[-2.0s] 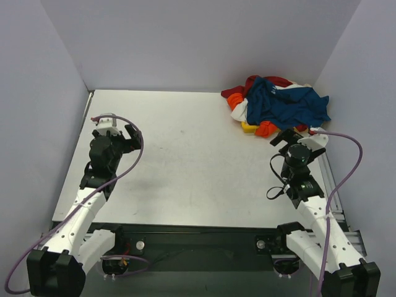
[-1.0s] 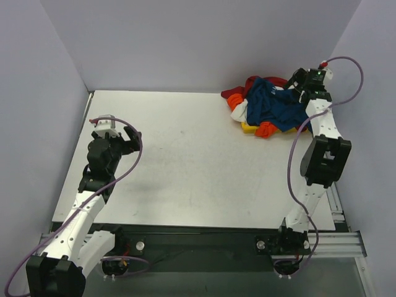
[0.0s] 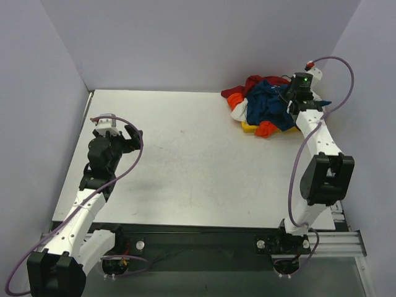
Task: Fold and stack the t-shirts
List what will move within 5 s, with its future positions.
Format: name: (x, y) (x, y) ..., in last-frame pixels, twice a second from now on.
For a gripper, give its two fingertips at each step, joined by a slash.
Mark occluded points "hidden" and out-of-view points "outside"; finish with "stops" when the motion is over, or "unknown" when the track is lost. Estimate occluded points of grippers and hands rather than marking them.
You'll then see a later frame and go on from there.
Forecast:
blue t-shirt with cartoon print: (278, 105) (259, 105) (209, 121) (216, 136) (213, 140) (212, 142) (210, 142) (207, 143) (207, 143) (204, 143) (205, 136)
robot's left gripper: (121, 133)/(141, 131) (122, 135)/(141, 133) (123, 133)/(142, 132) (151, 144)/(168, 146) (163, 162)/(175, 163) (172, 160)/(179, 161) (175, 154)/(175, 154) (155, 136)/(155, 136) (154, 138)/(154, 138) (149, 133)/(149, 133) (129, 120)/(129, 120)
robot's right gripper: (283, 94)/(286, 95) (258, 81)/(261, 81) (229, 84)/(232, 84) (231, 114)/(245, 119) (222, 139)/(235, 143) (222, 142)/(235, 146) (222, 143)/(234, 146) (208, 144)/(220, 146) (193, 152)/(206, 151) (212, 153)/(214, 152) (248, 128)/(250, 128)

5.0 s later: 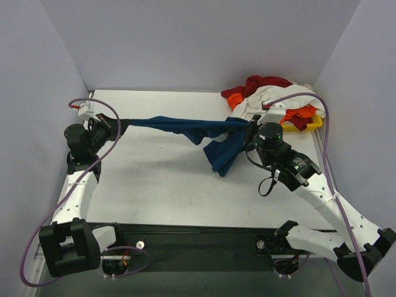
blue t-shirt with cartoon print: (205, 136) (193, 148) (187, 148) (182, 148) (179, 147) (179, 147) (179, 144) (179, 134) (182, 132) (186, 137) (173, 117)
robot's left gripper: (128, 120)/(128, 120) (123, 122)/(123, 122) (122, 124)/(122, 124) (121, 124)/(121, 124) (121, 124)/(121, 124) (121, 124)/(121, 124) (121, 123)/(121, 123) (108, 95)/(108, 95) (76, 62)/(76, 62) (84, 62)/(84, 62) (73, 41)/(73, 41)
robot's right gripper: (247, 126)/(250, 126) (243, 129)/(255, 130) (222, 160)/(234, 160) (199, 181)/(207, 179) (199, 182)/(207, 180) (201, 185)/(209, 184) (211, 180)/(213, 179) (232, 122)/(235, 122) (275, 104)/(278, 103) (272, 87)/(275, 87) (270, 76)/(273, 76)

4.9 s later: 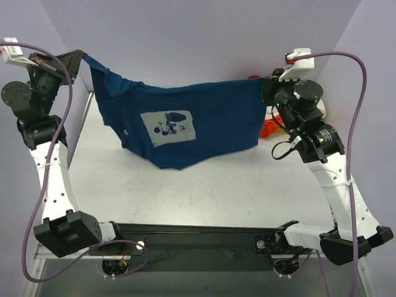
blue t-shirt with cartoon print: (177, 118) (161, 114) (165, 144) (172, 163) (173, 165) (173, 165) (170, 161) (167, 157) (165, 155) (164, 154) (163, 149)
robot's left gripper: (80, 50)/(80, 50) (48, 27)/(48, 27) (46, 17)/(46, 17) (125, 97)/(134, 91) (139, 120)/(151, 115) (134, 146)/(147, 140) (132, 135)/(144, 129) (131, 125)/(143, 120) (121, 138)/(135, 133) (121, 155)/(136, 149) (122, 144)/(137, 138)
robot's right gripper: (265, 79)/(268, 78) (284, 77)/(288, 77) (279, 65)/(282, 64) (230, 94)/(246, 94) (217, 115)/(234, 114) (210, 140)/(226, 141) (217, 143)/(232, 145) (216, 140)/(231, 143) (210, 143)/(226, 144) (209, 155)/(225, 156) (214, 147)/(229, 149)

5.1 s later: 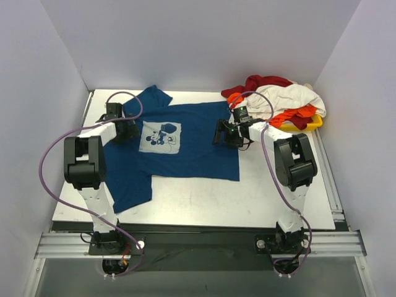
blue t-shirt with cartoon print: (163, 147) (163, 139) stops
robot's left gripper: (122, 142)/(137, 136) (123, 132)/(138, 127) (117, 142)/(133, 137) (106, 165)/(121, 157) (102, 185)/(113, 175) (110, 197)/(117, 189) (114, 198)/(120, 190) (116, 201)/(122, 193) (119, 197)/(119, 197) (118, 190)/(118, 190) (119, 183)/(119, 183)
robot's right gripper: (213, 144)/(228, 147) (214, 136)/(228, 140) (214, 135)/(229, 138) (218, 129)/(233, 132) (238, 130)/(252, 136) (241, 128)/(254, 136) (241, 128)/(253, 135) (241, 128)/(253, 135) (240, 128)/(252, 135) (224, 145)/(237, 149) (224, 163)/(238, 165)

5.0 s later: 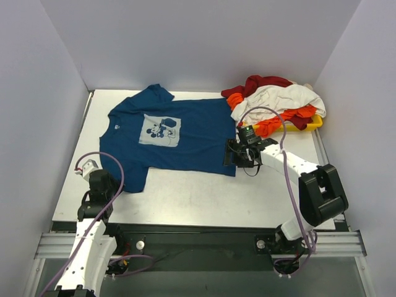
blue t-shirt with cartoon print: (163, 139) (163, 139) (163, 139) (163, 139) (163, 139) (164, 139) (165, 142) (168, 146) (169, 144) (172, 139) (173, 135)
robot's left gripper: (119, 183)/(119, 183) (119, 183)/(119, 183) (119, 182)/(119, 182) (118, 182)/(118, 182) (118, 182)/(118, 182) (117, 181)/(117, 181) (113, 176)/(113, 176) (113, 177)/(113, 177) (123, 167)/(123, 167) (124, 153)/(124, 153) (124, 140)/(124, 140)
robot's right gripper: (224, 164)/(238, 166) (225, 170)/(240, 171) (227, 170)/(241, 171) (227, 174)/(239, 175) (230, 175)/(236, 175) (231, 176)/(233, 176) (233, 184)/(235, 184) (236, 191)/(238, 191) (236, 186)/(238, 186) (238, 164)/(241, 164) (237, 150)/(238, 151)

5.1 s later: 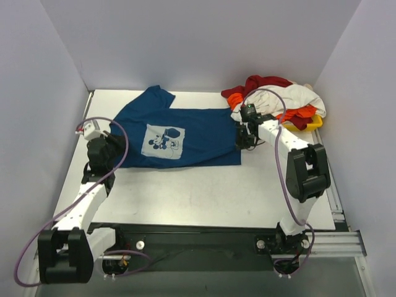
blue t-shirt with cartoon print: (173, 134) (174, 131) (174, 130) (173, 131) (173, 131) (172, 134) (171, 138) (170, 142) stops
robot's left gripper: (123, 136)/(123, 136) (126, 119)/(126, 119) (130, 115)/(130, 115) (127, 116)/(138, 108) (124, 138)/(136, 128) (123, 146)/(132, 134) (120, 152)/(127, 139) (114, 159)/(122, 145) (114, 155)/(125, 145) (117, 155)/(129, 146) (118, 156)/(130, 147)
robot's right gripper: (236, 149)/(238, 149) (236, 142)/(238, 142) (237, 141)/(239, 142) (234, 143)/(246, 145) (236, 158)/(245, 160) (238, 159)/(243, 160) (238, 166)/(240, 166) (235, 174)/(243, 174) (233, 154)/(240, 155) (232, 157)/(238, 158) (234, 159)/(236, 159)

